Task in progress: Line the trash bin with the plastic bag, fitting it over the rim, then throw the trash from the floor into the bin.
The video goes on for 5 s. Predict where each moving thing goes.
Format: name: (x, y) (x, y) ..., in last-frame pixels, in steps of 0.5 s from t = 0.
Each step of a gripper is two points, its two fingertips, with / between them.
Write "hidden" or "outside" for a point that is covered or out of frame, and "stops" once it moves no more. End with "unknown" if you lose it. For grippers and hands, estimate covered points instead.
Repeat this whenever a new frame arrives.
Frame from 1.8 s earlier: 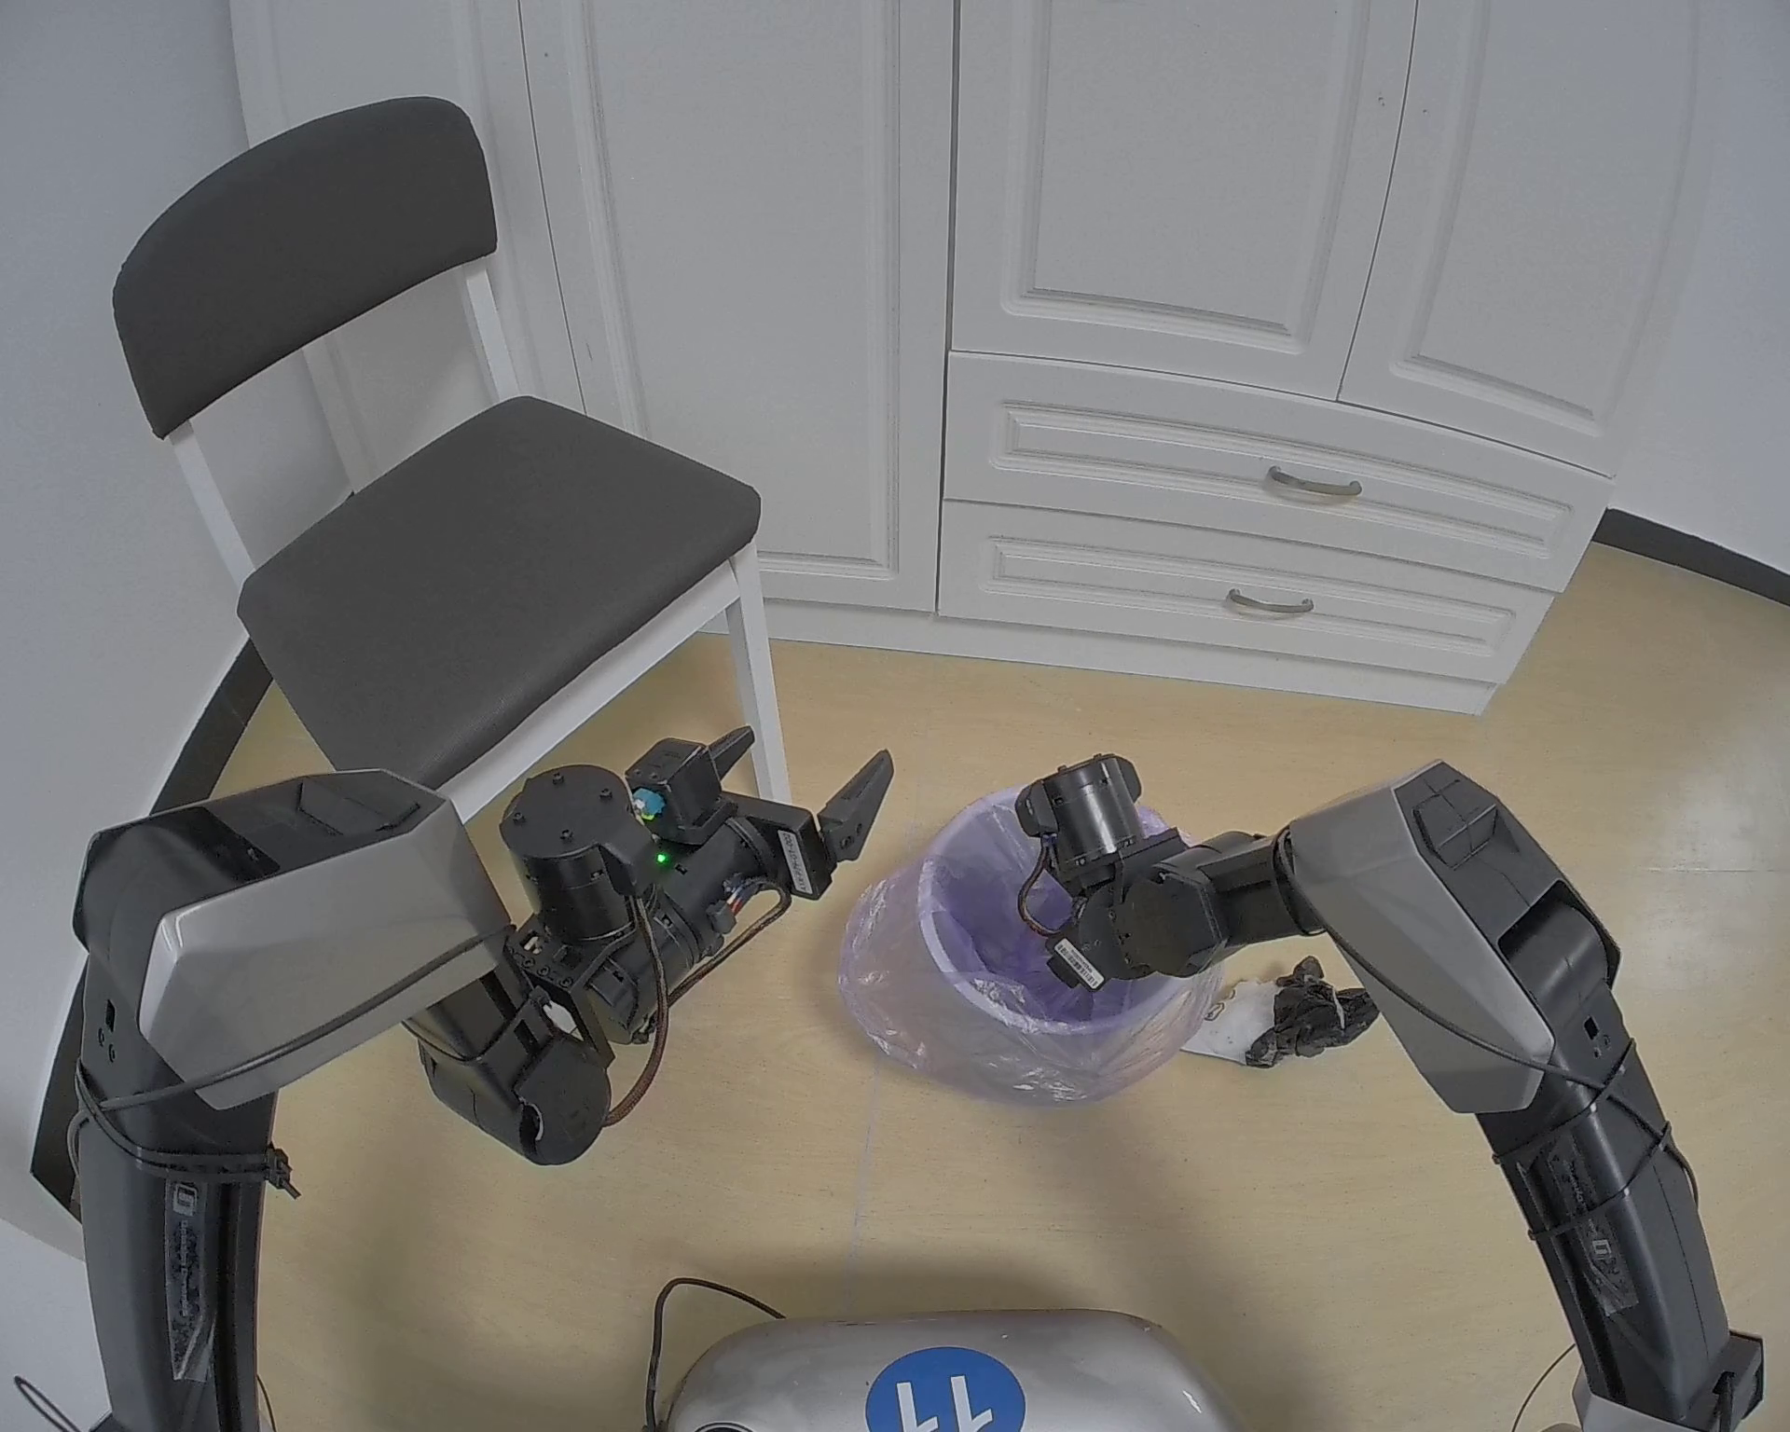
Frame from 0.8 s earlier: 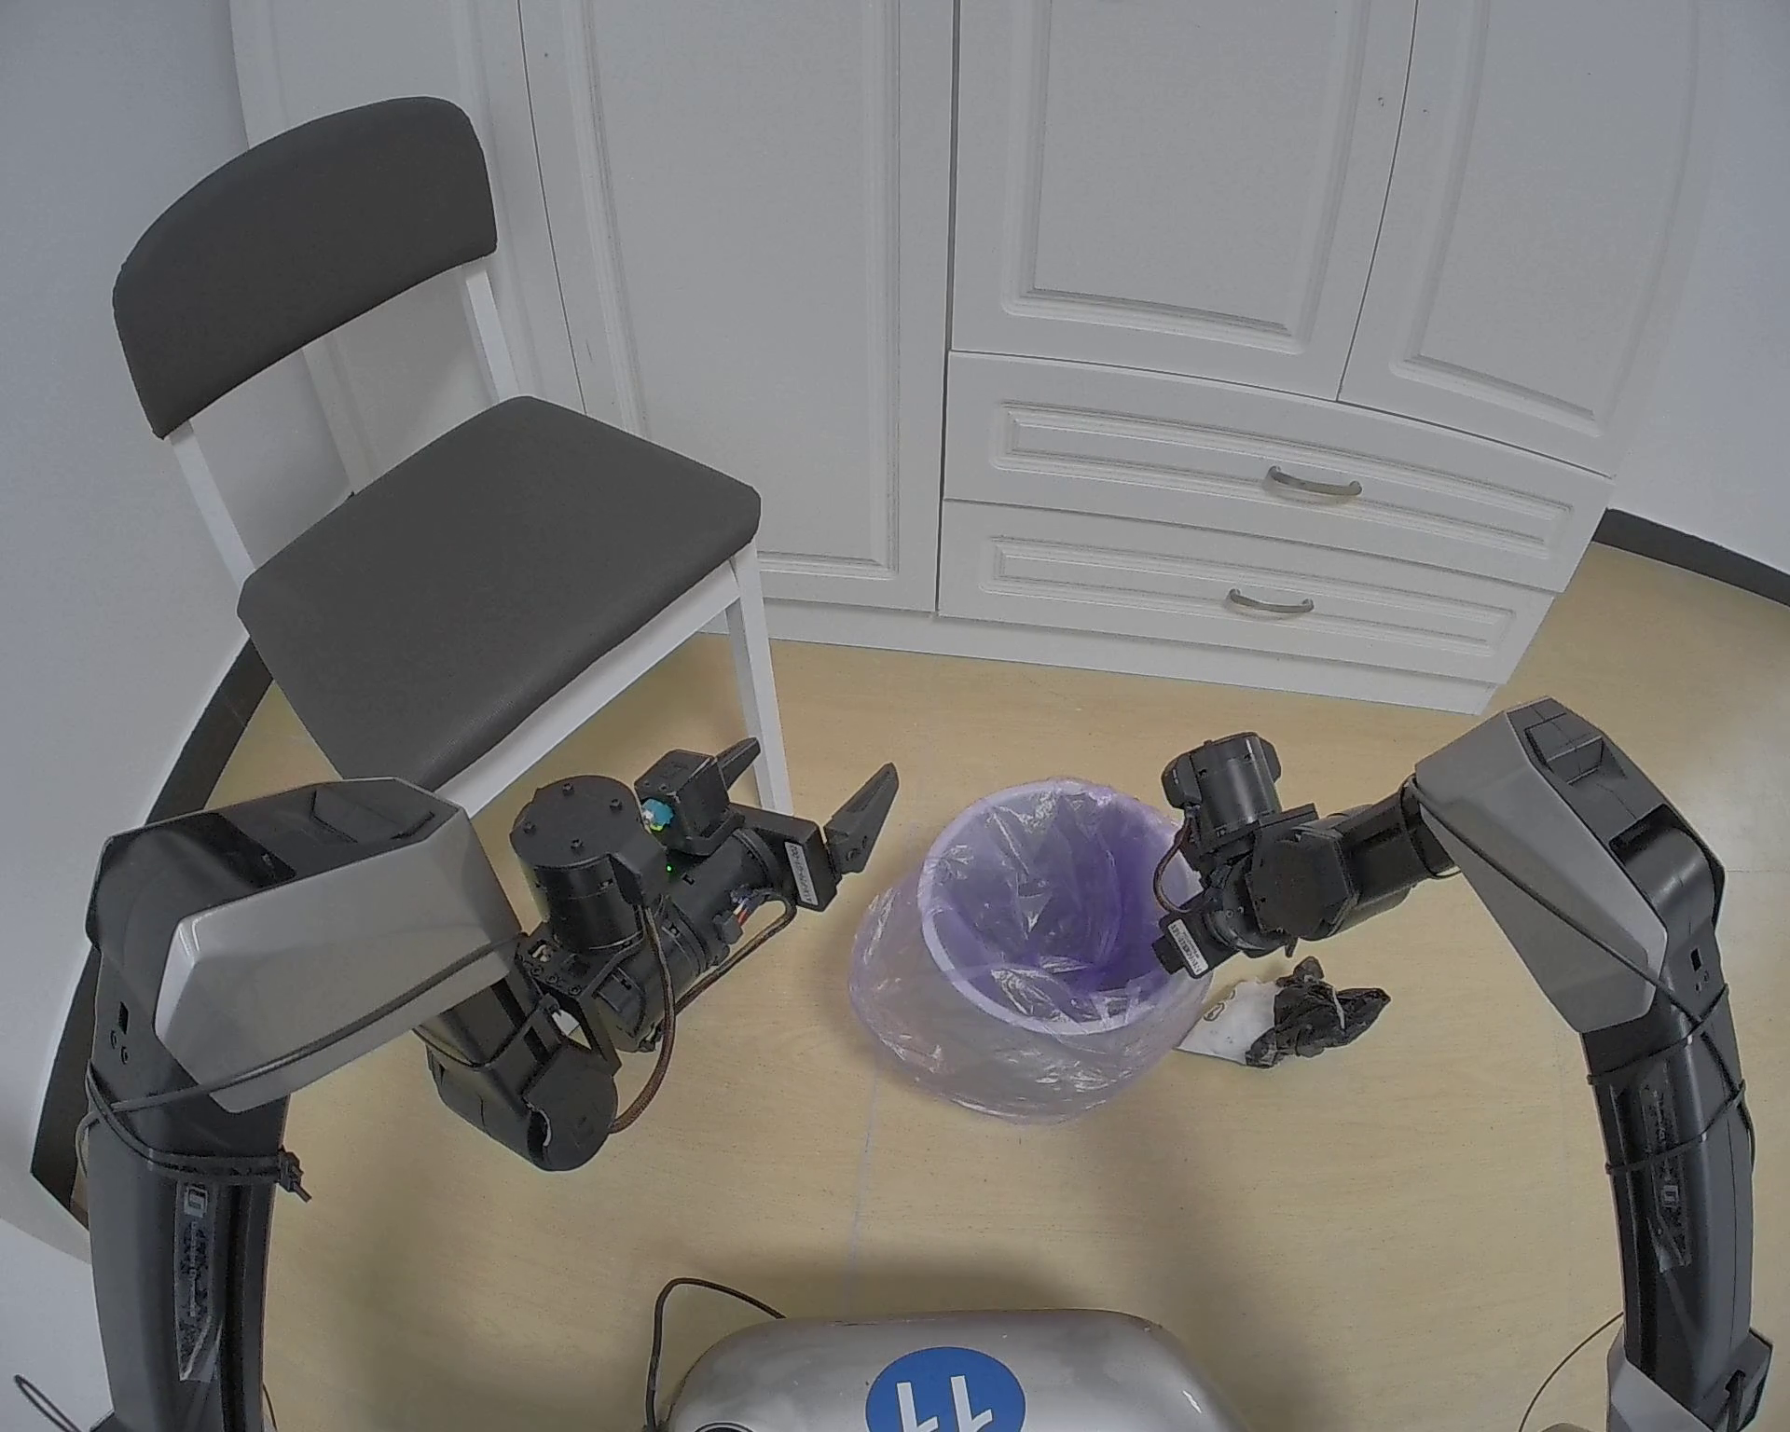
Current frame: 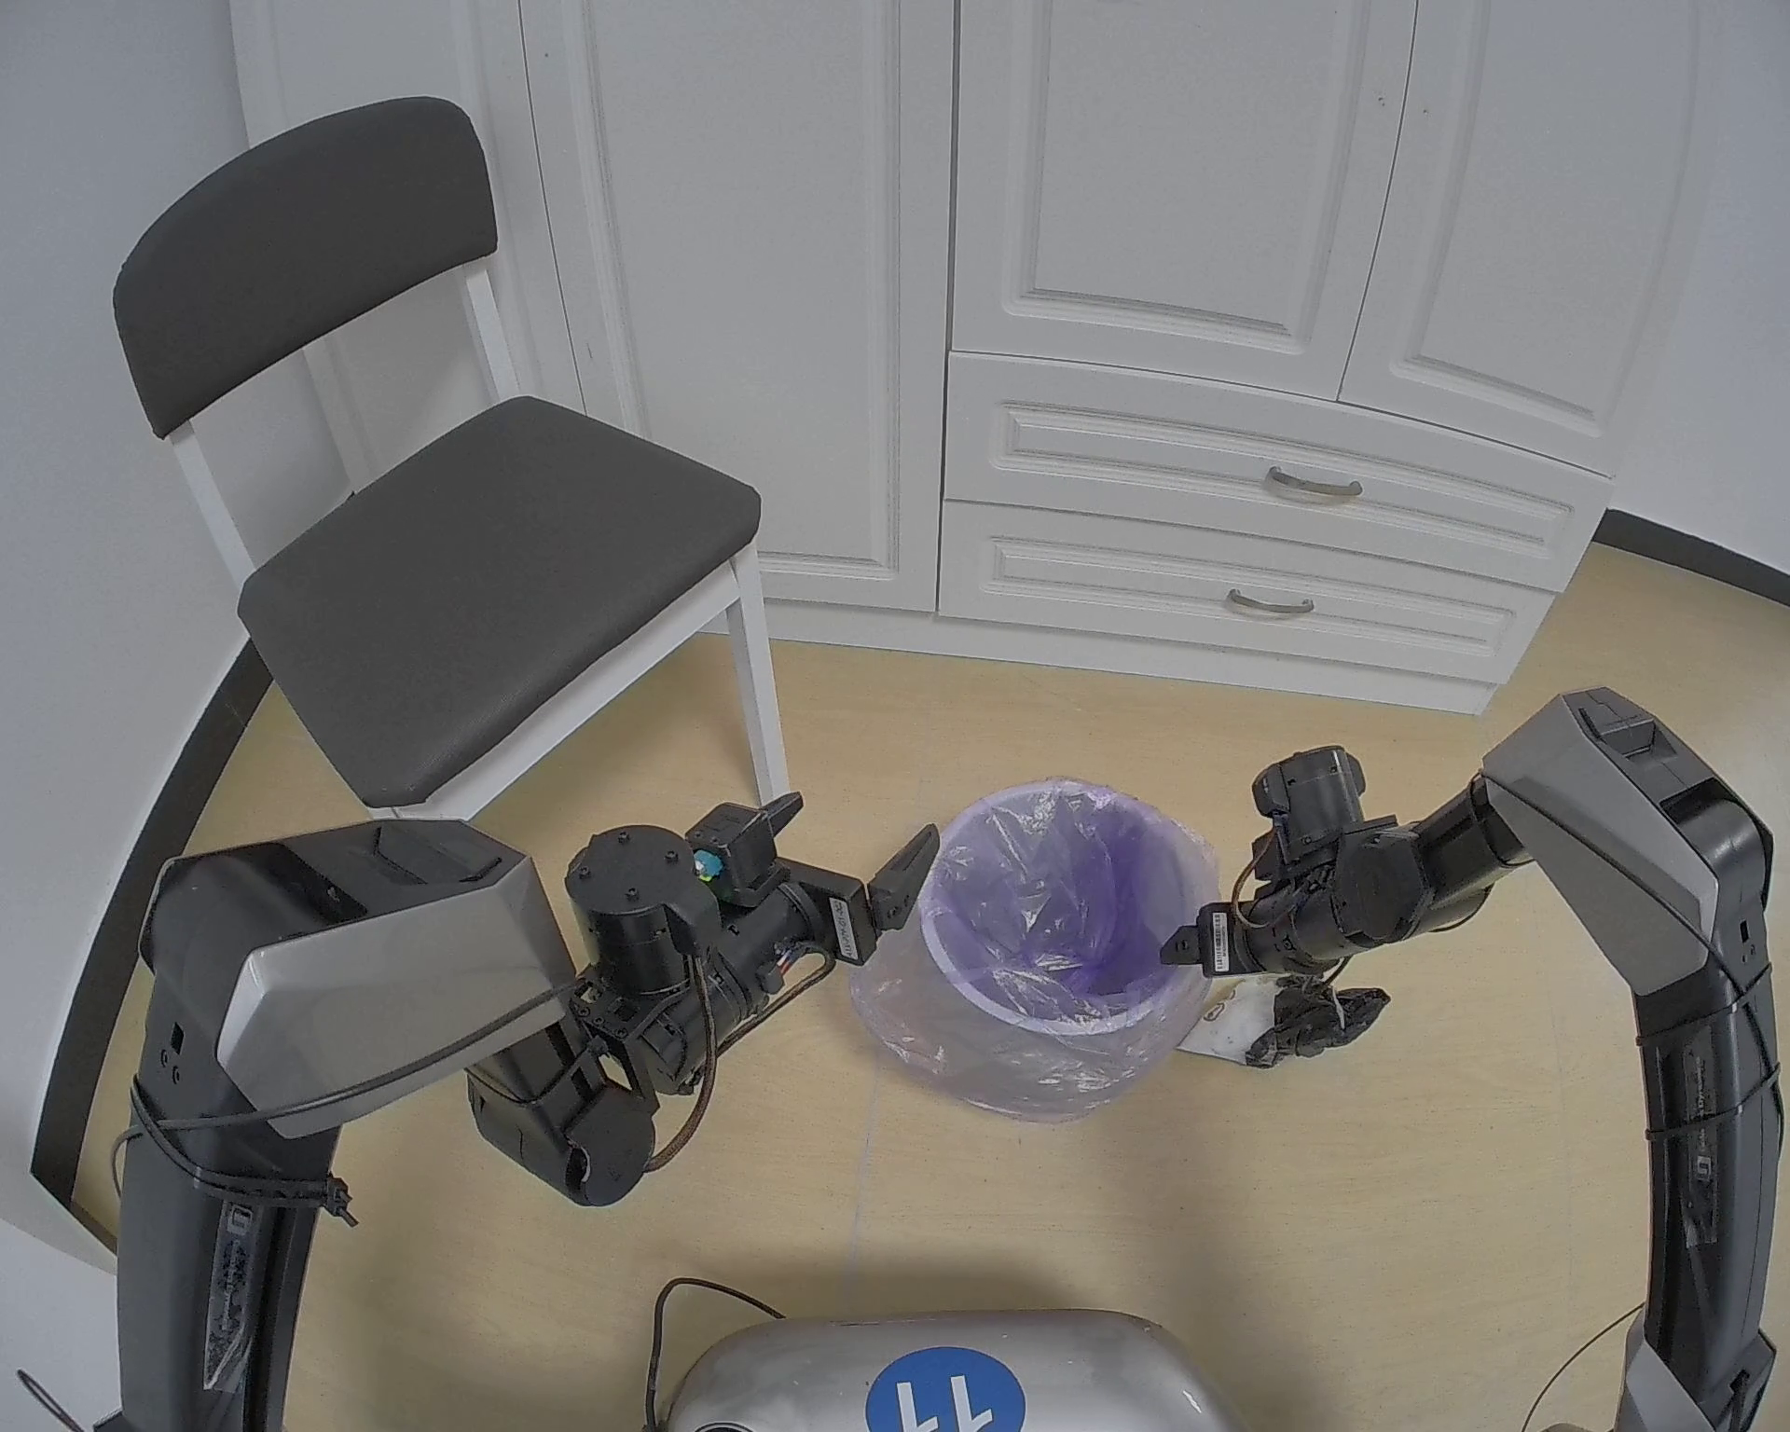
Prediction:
robot's left gripper: (796, 800)/(927, 830) (804, 804)/(935, 835) (803, 802)/(935, 833) (804, 803)/(935, 834) (806, 806)/(937, 837) (808, 807)/(938, 839) (812, 842)/(939, 873) (768, 930)/(878, 960) (782, 878)/(885, 913) (801, 928)/(893, 969) (781, 941)/(872, 984)
robot's right gripper: (1175, 957)/(1279, 950) (1191, 964)/(1289, 967) (1186, 951)/(1287, 953) (1223, 918)/(1321, 916) (1212, 949)/(1302, 949) (1185, 963)/(1273, 963) (1178, 989)/(1264, 988) stops

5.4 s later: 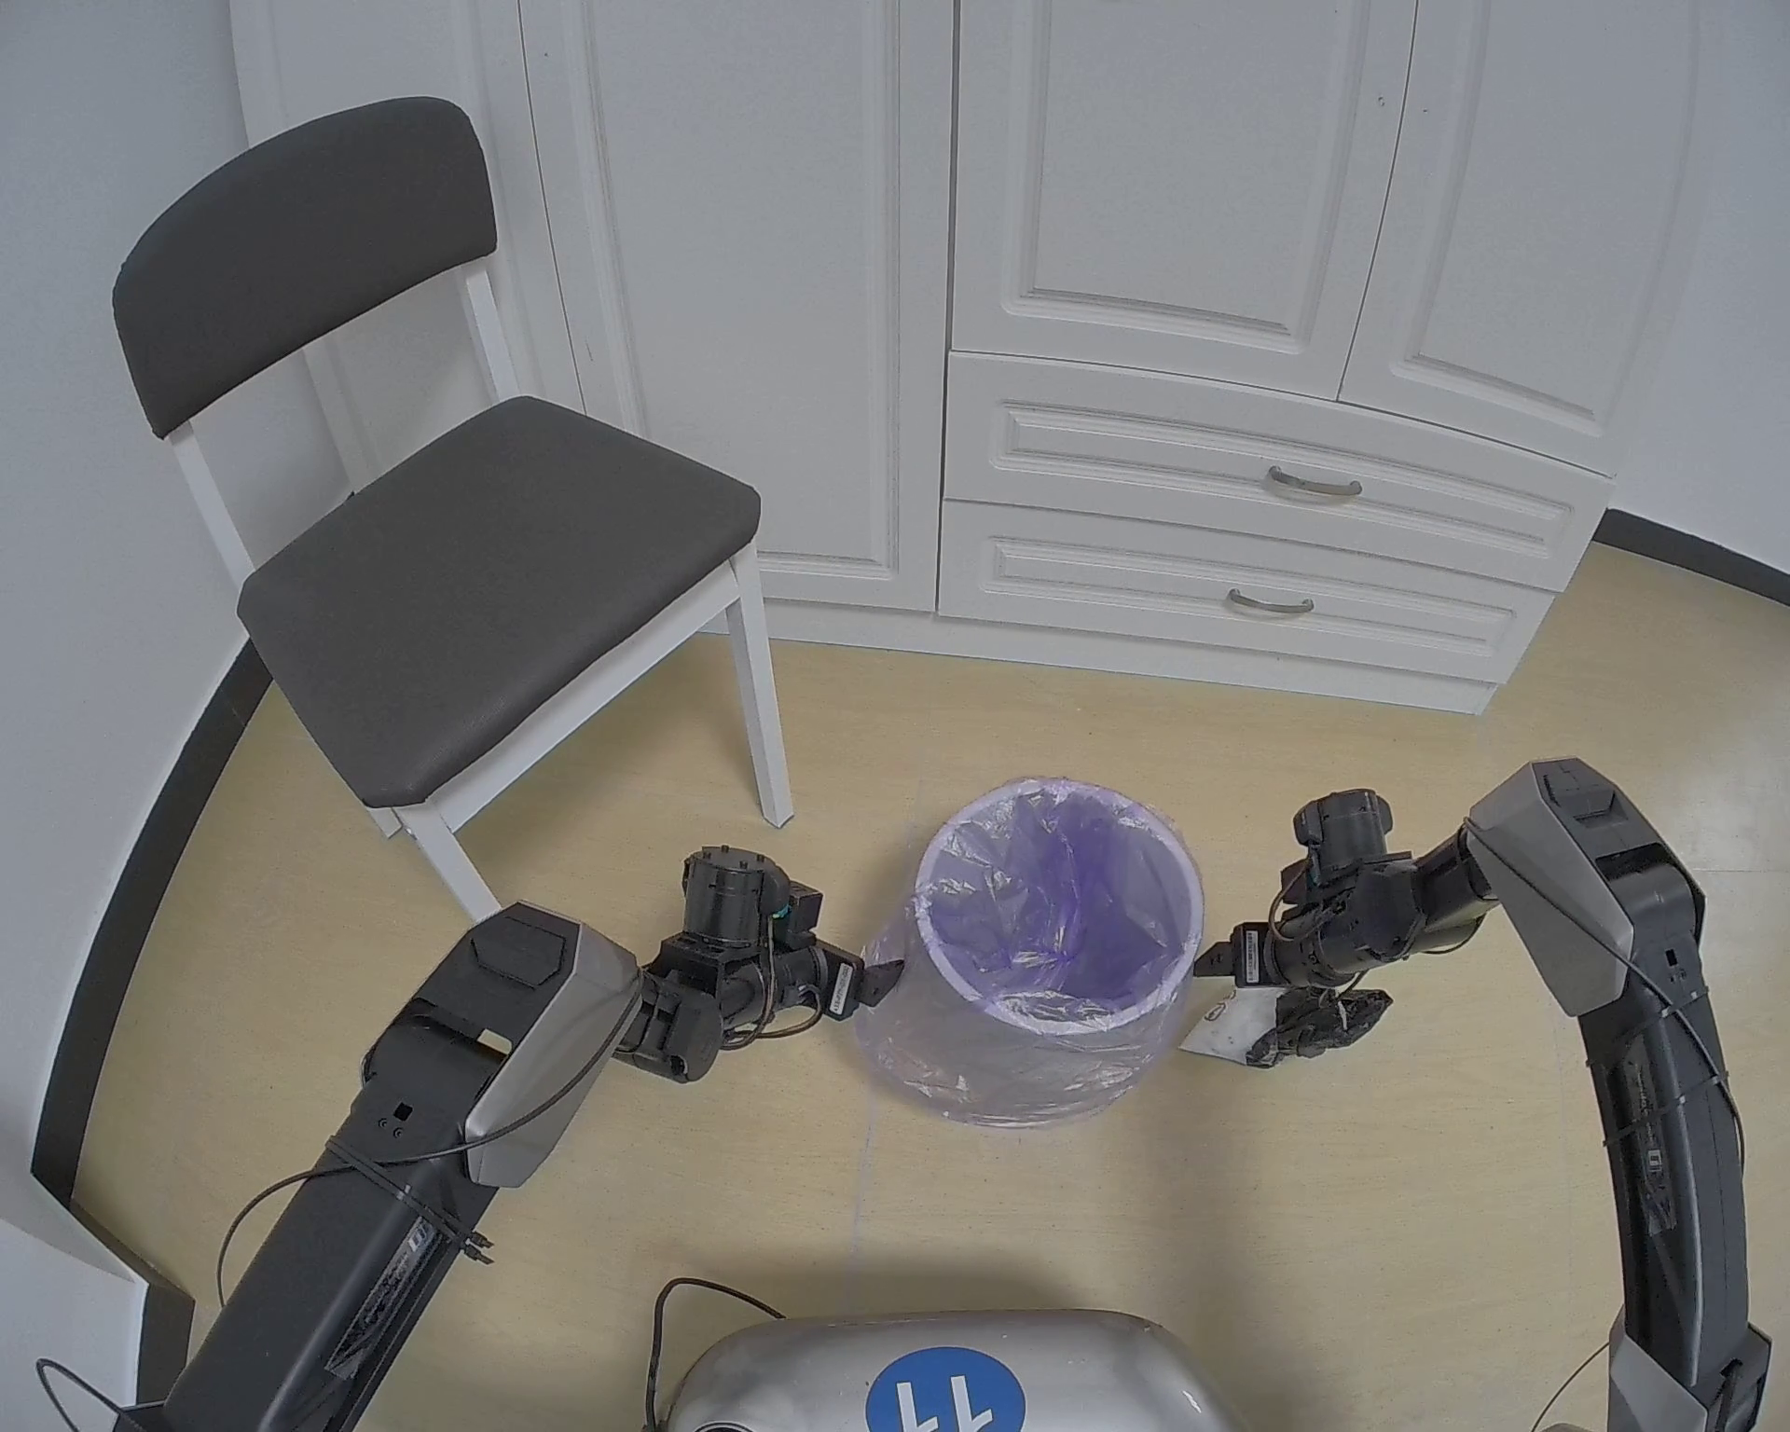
robot's left gripper: (806, 921)/(897, 960) (807, 894)/(902, 933) (755, 908)/(849, 958) (788, 939)/(877, 994) (844, 923)/(932, 980) (833, 918)/(925, 972) (772, 918)/(874, 967) (751, 905)/(863, 946) (778, 929)/(890, 976) (753, 948)/(867, 997) (760, 959)/(875, 1009)
robot's right gripper: (1202, 971)/(1292, 969) (1256, 917)/(1346, 903) (1281, 899)/(1371, 875) (1283, 906)/(1372, 880) (1284, 903)/(1372, 877) (1285, 901)/(1374, 876) (1293, 889)/(1382, 864) (1304, 878)/(1395, 852) (1325, 885)/(1414, 860) (1338, 927)/(1419, 907) (1322, 996)/(1396, 987)

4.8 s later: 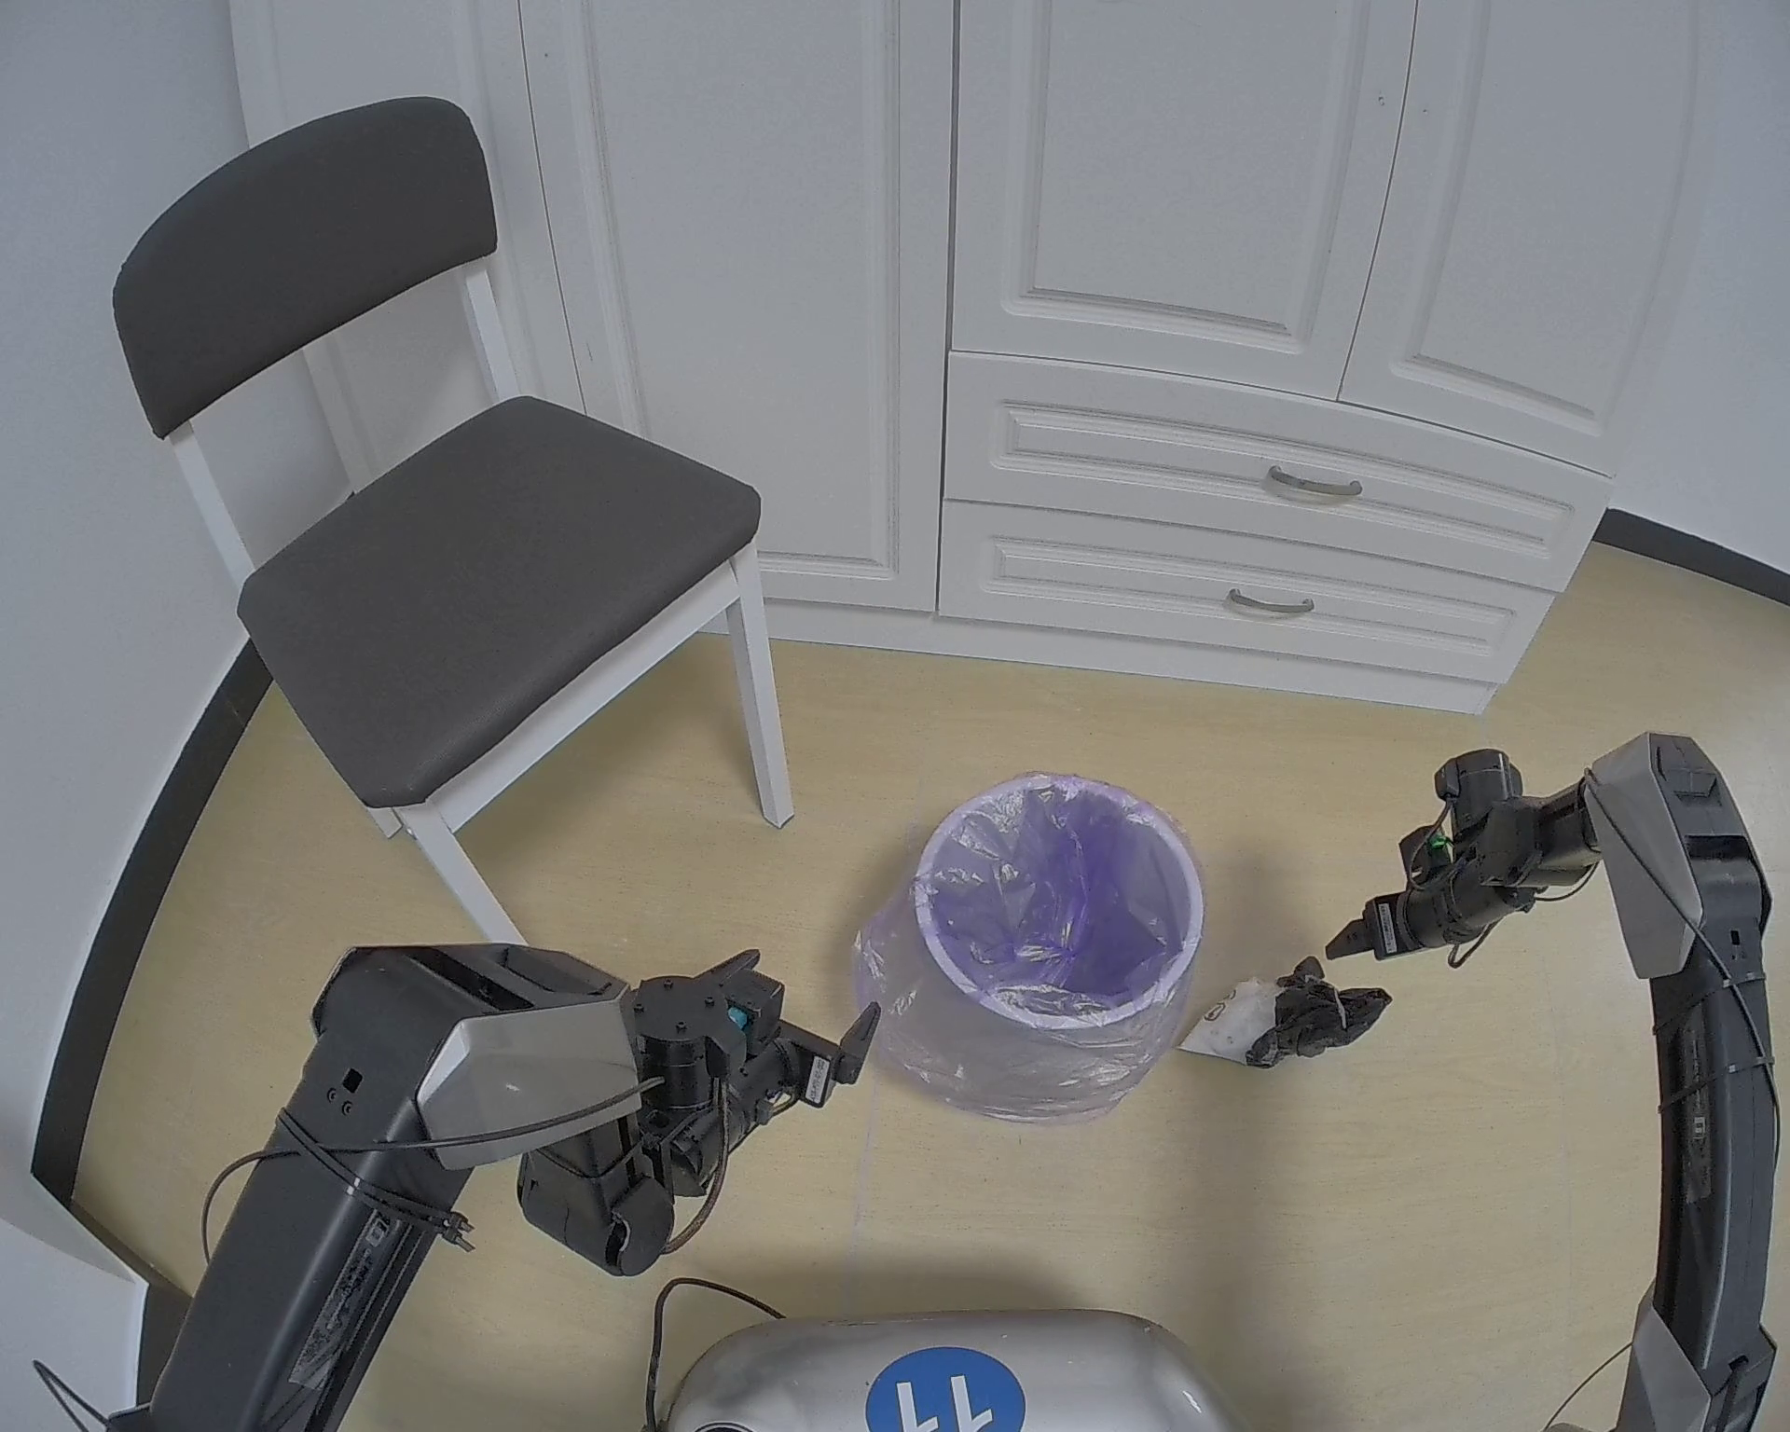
crumpled black and white trash: (1284, 1015) (1284, 1015) (1273, 1015) (1306, 996) (1364, 1005) (1477, 926) (1510, 786) (1342, 663) (1116, 761) (1088, 831) (1085, 915)
robot's left gripper: (755, 955)/(869, 1005) (763, 960)/(878, 1010) (763, 961)/(878, 1009) (741, 950)/(864, 999) (658, 932)/(800, 993) (529, 914)/(696, 981) (432, 729)/(612, 765) (377, 600)/(556, 603) (317, 529)/(492, 520) stops
robot's right gripper: (1335, 954)/(1413, 938) (1309, 1021)/(1382, 1013) (1308, 1035)/(1355, 1028) (1356, 998)/(1360, 998) (1417, 1012)/(1421, 1012) (1548, 935)/(1552, 934) (1587, 784)/(1591, 782) (1400, 642)/(1406, 641) (1146, 734)/(1153, 735) (1084, 812)/(1091, 813) (1106, 913)/(1113, 913)

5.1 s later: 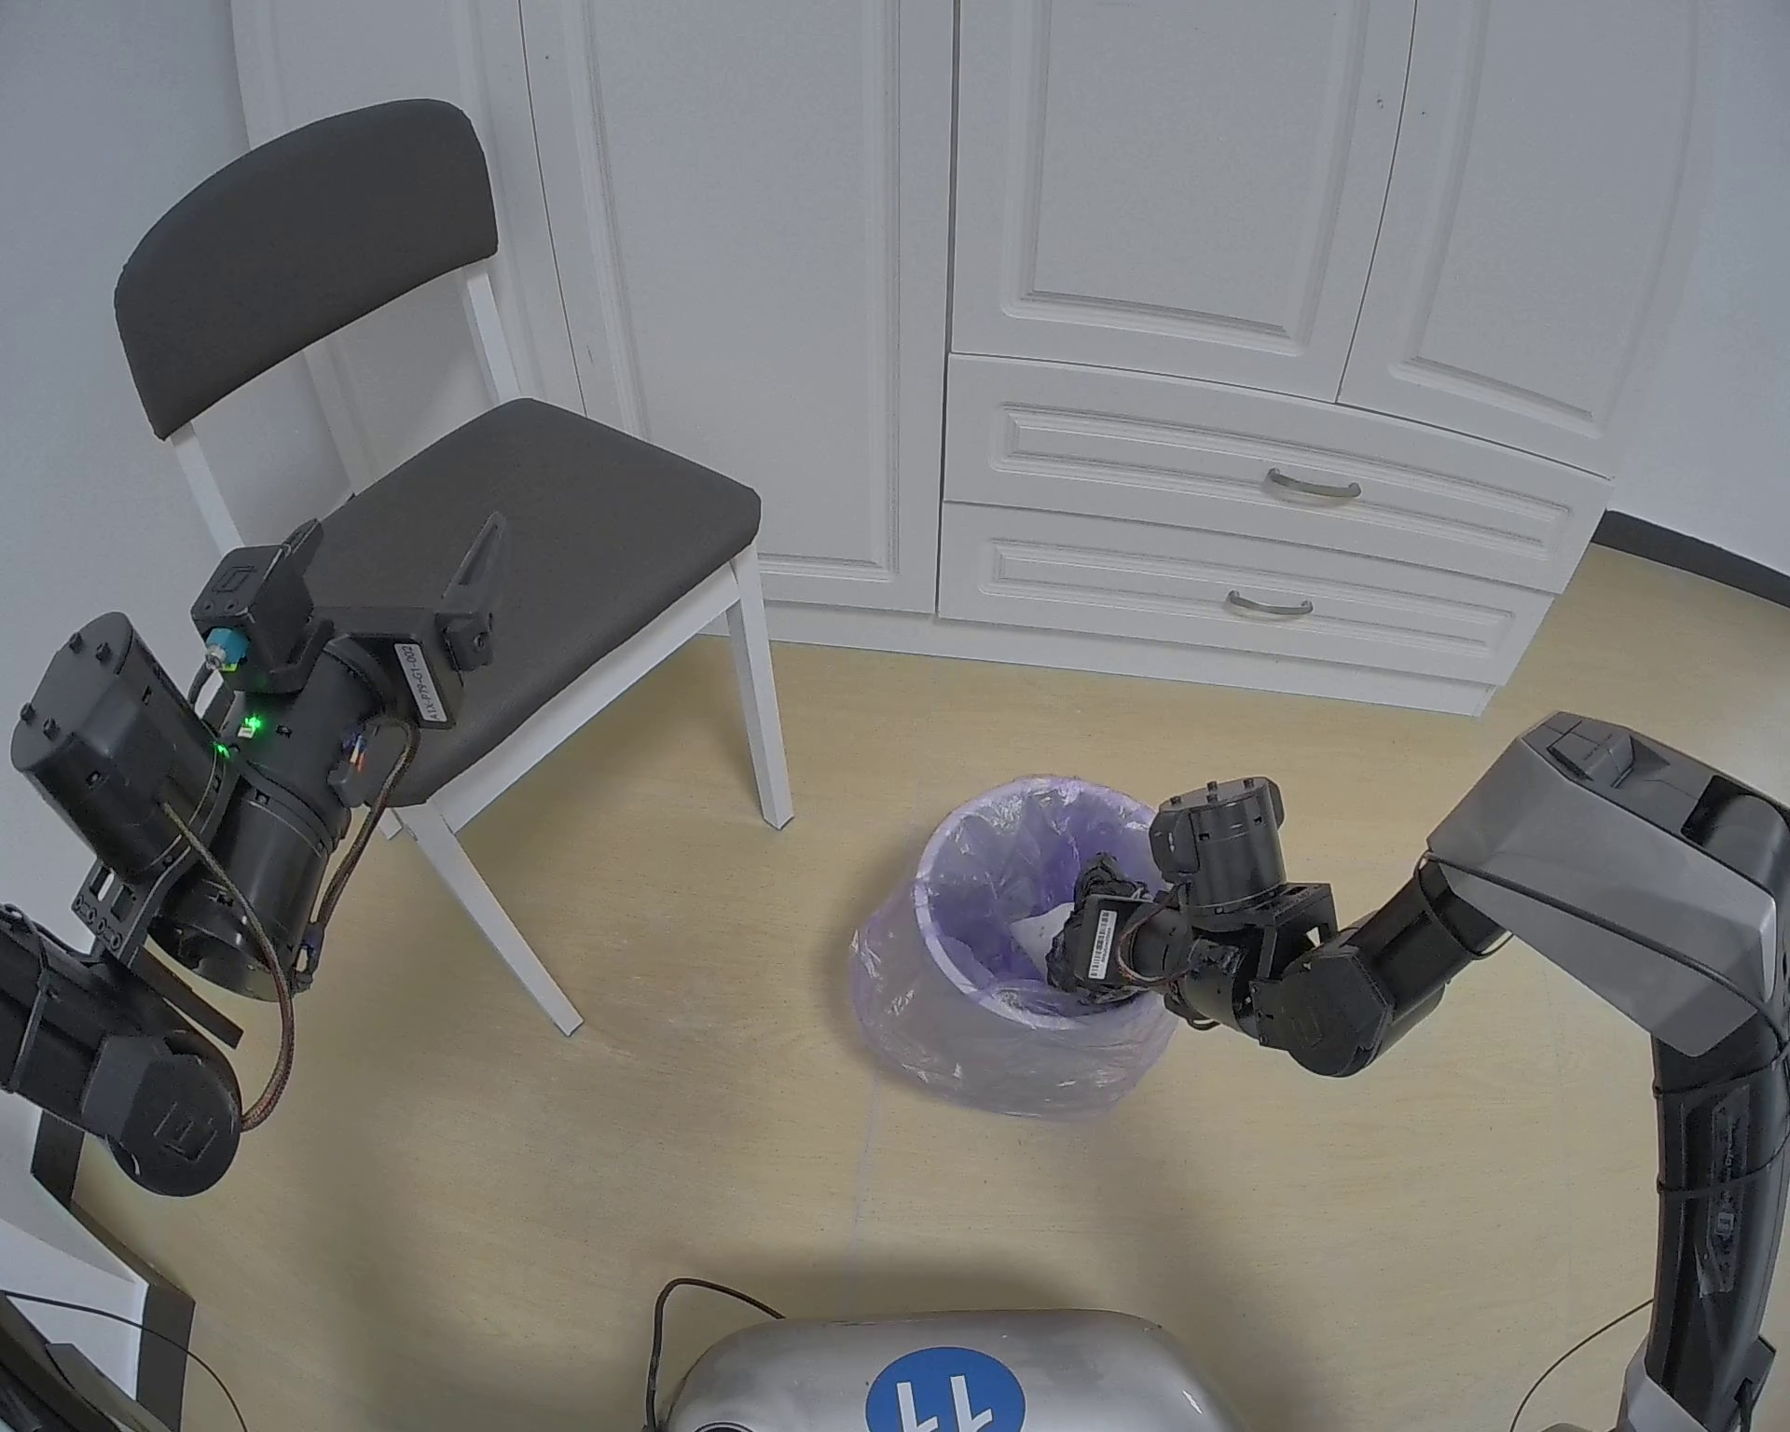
crumpled black and white trash: (1088, 934) (1066, 945) (1041, 903) (1049, 937) (1046, 954) stops
robot's right gripper: (1109, 922)/(1115, 923) (1077, 947)/(1083, 947) (1032, 874)/(1038, 877) (1059, 931)/(1065, 932) (1045, 946)/(1051, 949) (1031, 916)/(1036, 919) (1041, 894)/(1046, 897) (1020, 917)/(1025, 921) (1037, 922)/(1042, 925) (1052, 928)/(1057, 932) (1035, 923)/(1071, 949)

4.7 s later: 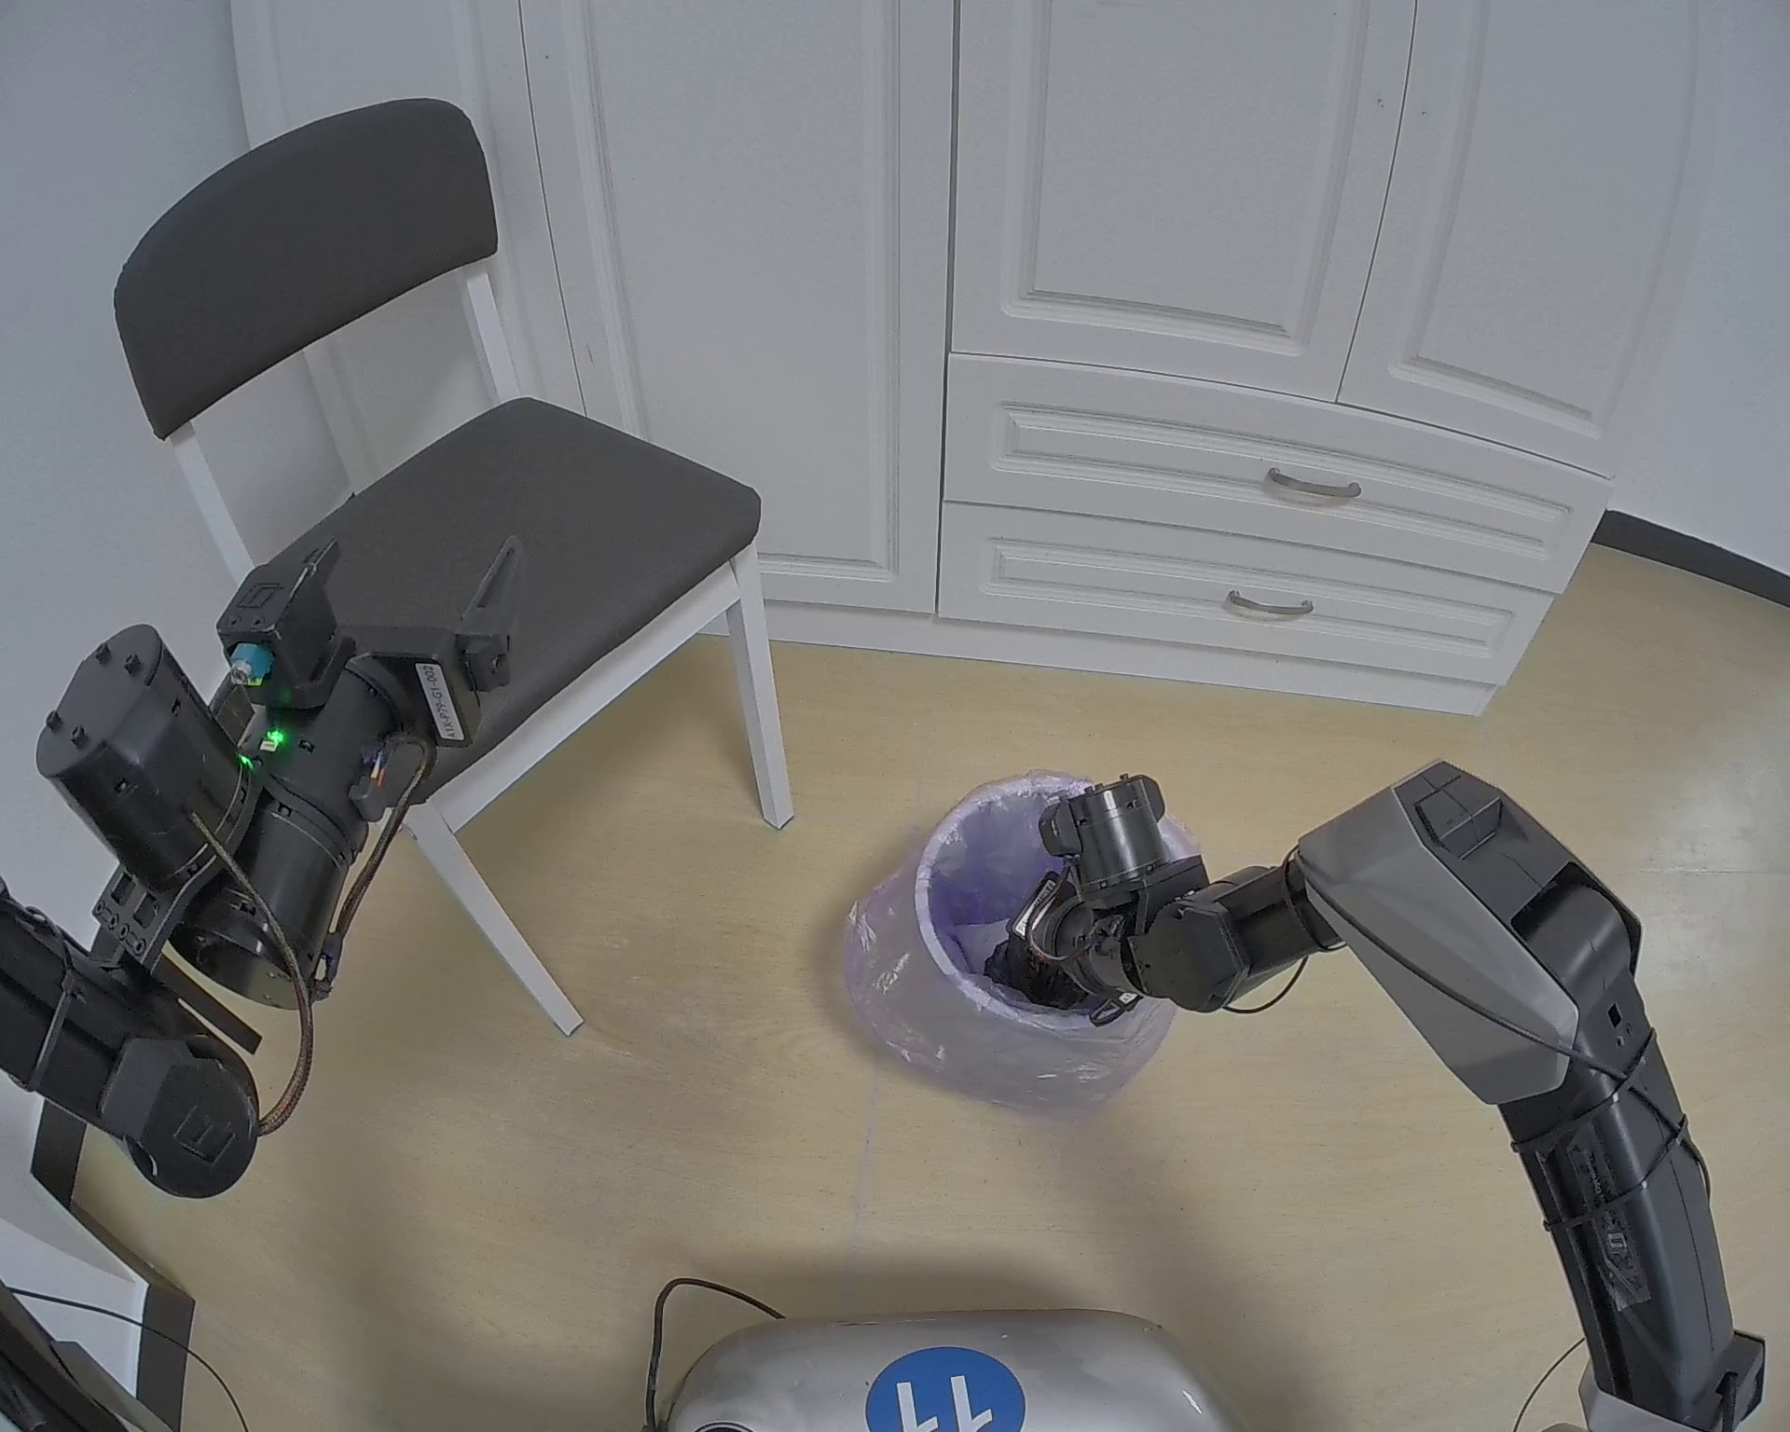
robot's left gripper: (332, 550)/(506, 548) (332, 547)/(507, 547) (334, 549)/(509, 549) (388, 596)/(567, 611) (587, 849)/(757, 898) (476, 780)/(658, 822) (175, 693)/(344, 707) outside/(7, 680) outside outside outside
robot's right gripper: (1051, 935)/(1056, 938) (1008, 897)/(1099, 961) (1000, 847)/(1101, 919) (1088, 850)/(1225, 867) (1313, 708)/(1446, 691) (1425, 773)/(1548, 746) (1654, 747)/(1755, 725) outside outside stops

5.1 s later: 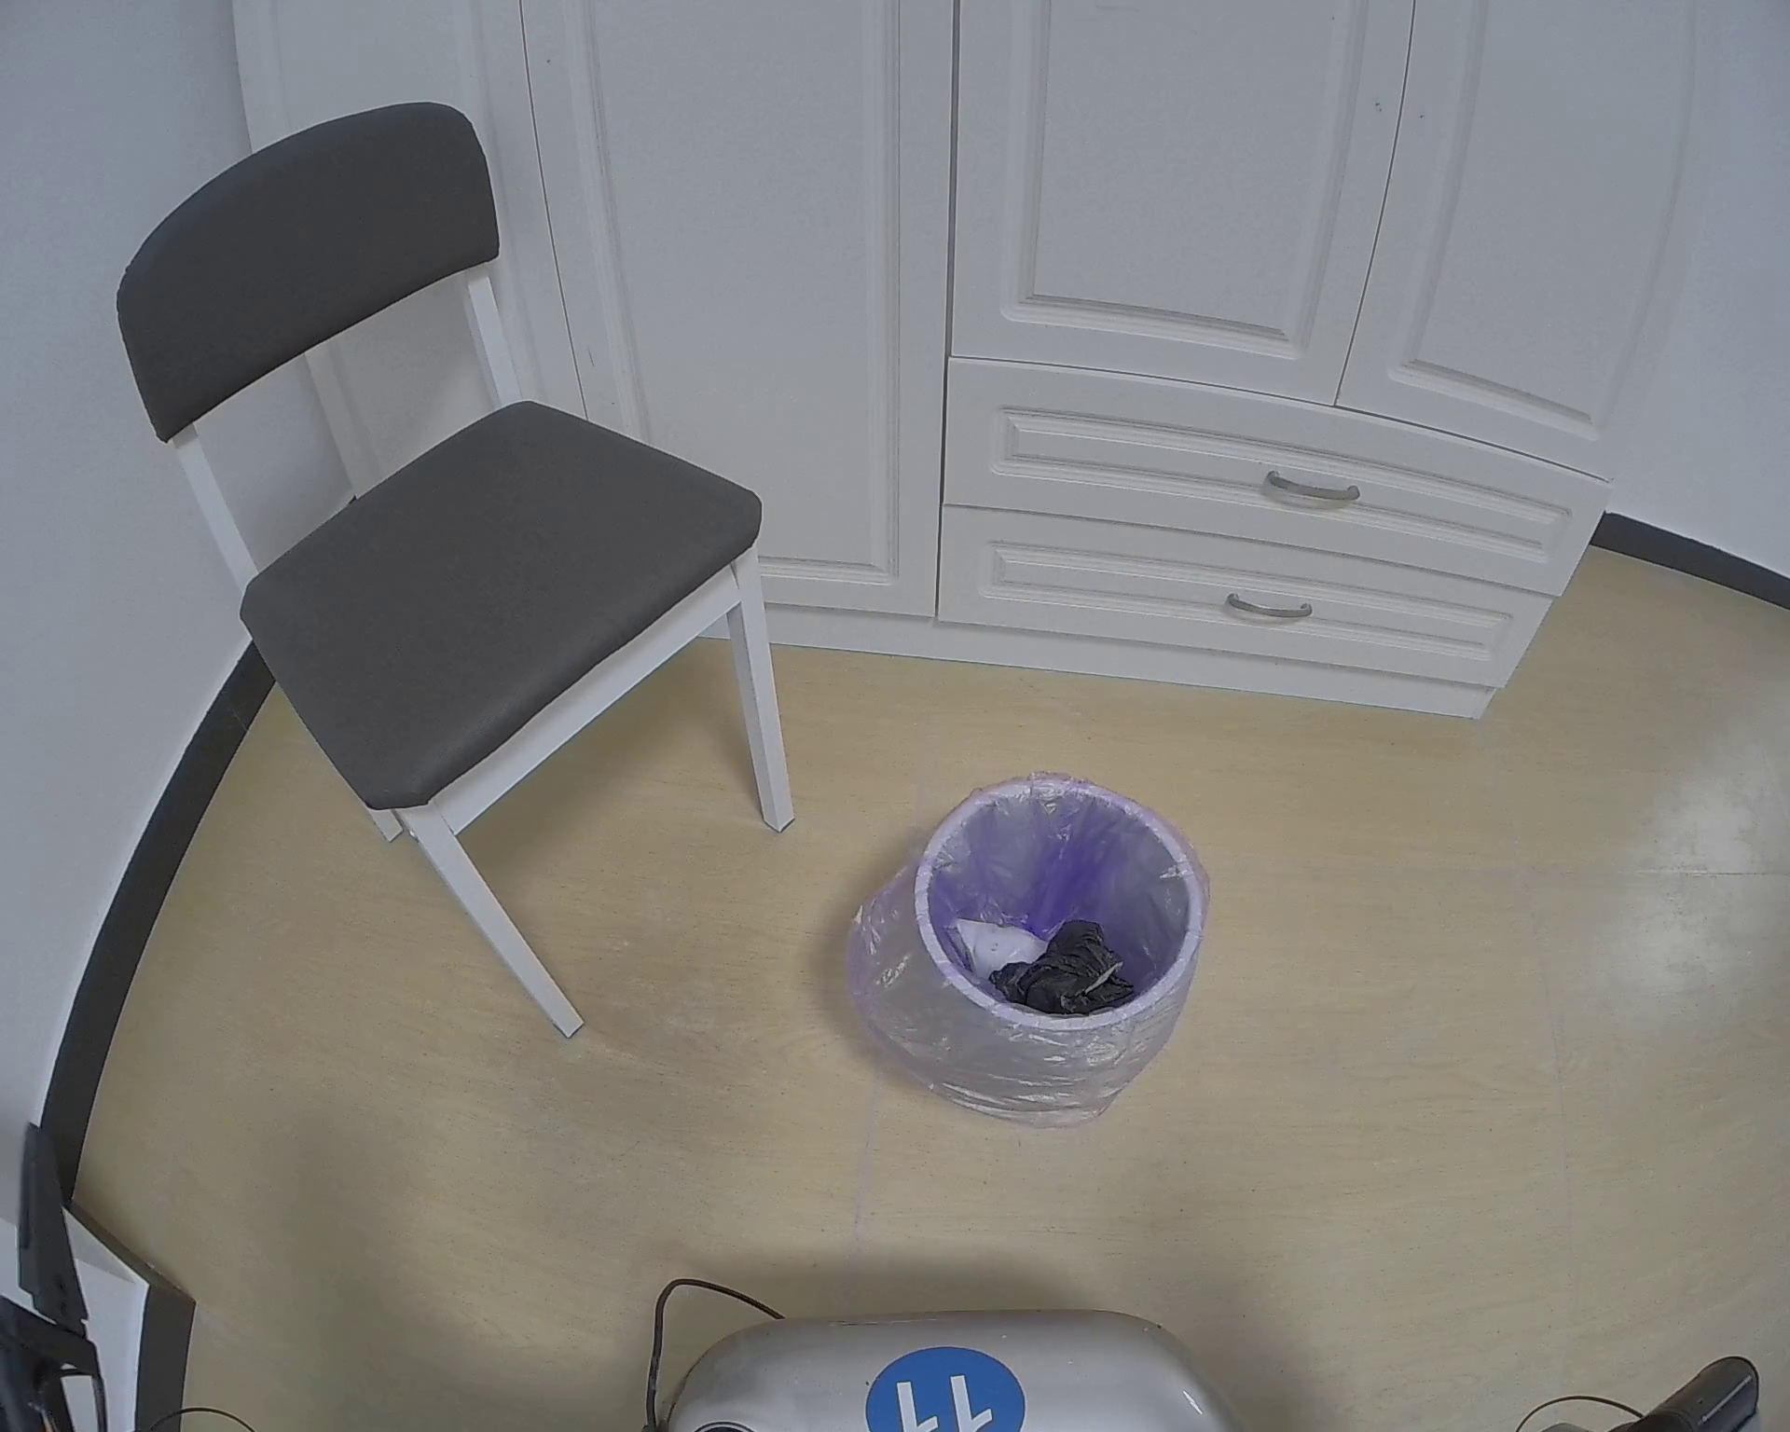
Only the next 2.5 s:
robot's left gripper: outside/(34, 1128) (39, 1183)/(137, 1208) (57, 1187)/(173, 1237) (69, 1197)/(192, 1253) stops
robot's right gripper: outside outside outside (1753, 1131)/outside (1672, 1213)/(1776, 1137) (1649, 1239)/(1749, 1165)

